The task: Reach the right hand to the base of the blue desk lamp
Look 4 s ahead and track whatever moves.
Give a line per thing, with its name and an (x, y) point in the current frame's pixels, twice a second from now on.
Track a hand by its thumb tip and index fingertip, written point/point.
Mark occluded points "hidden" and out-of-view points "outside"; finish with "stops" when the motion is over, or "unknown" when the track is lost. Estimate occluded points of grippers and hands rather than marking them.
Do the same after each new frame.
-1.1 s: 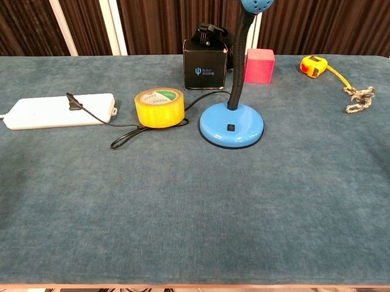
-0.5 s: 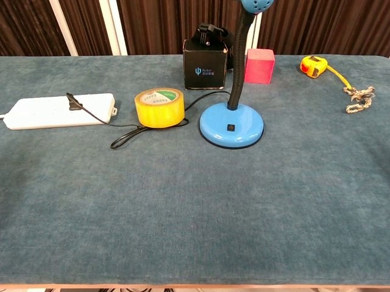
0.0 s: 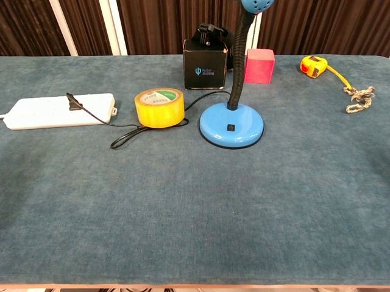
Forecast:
right robot hand: outside outside (349, 113)/(311, 88) (299, 126)/(266, 106) (264, 138)/(237, 119) (253, 142)/(229, 125) (255, 146)/(229, 127) (260, 149)/(233, 127) (264, 134)/(239, 116)

